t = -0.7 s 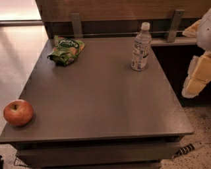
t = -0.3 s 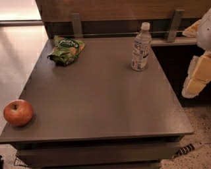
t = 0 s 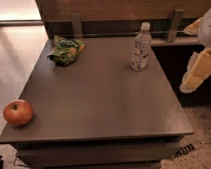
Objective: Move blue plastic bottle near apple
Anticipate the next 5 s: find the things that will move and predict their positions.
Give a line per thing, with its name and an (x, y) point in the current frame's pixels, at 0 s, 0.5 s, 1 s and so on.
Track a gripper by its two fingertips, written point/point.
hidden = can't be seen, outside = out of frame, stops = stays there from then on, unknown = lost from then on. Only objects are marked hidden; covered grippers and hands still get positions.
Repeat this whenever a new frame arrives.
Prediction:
robot gripper: (183, 90)/(185, 31) (181, 77)/(197, 29) (173, 60)/(198, 21) (163, 49)/(191, 16) (156, 51)/(182, 23) (148, 52)/(173, 29) (142, 53)/(164, 35) (137, 54)/(154, 41) (132, 54)/(144, 46) (131, 54)/(137, 46) (130, 54)/(136, 46)

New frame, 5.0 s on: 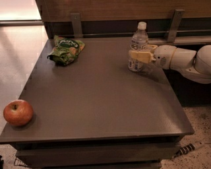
clear plastic bottle: (138, 49) (134, 47) (129, 46) (119, 47) (99, 57) (85, 65) (75, 71) (63, 79) (56, 87) (47, 94) (44, 96)
robot gripper: (130, 54)/(136, 46) (125, 53)/(131, 45) (120, 53)/(126, 44) (109, 55)/(116, 45) (89, 66)/(96, 55) (75, 75)/(82, 63) (65, 81)/(73, 68) (54, 90)/(61, 75) (46, 98)/(53, 83) (38, 106)/(45, 89) (35, 109)/(43, 90)

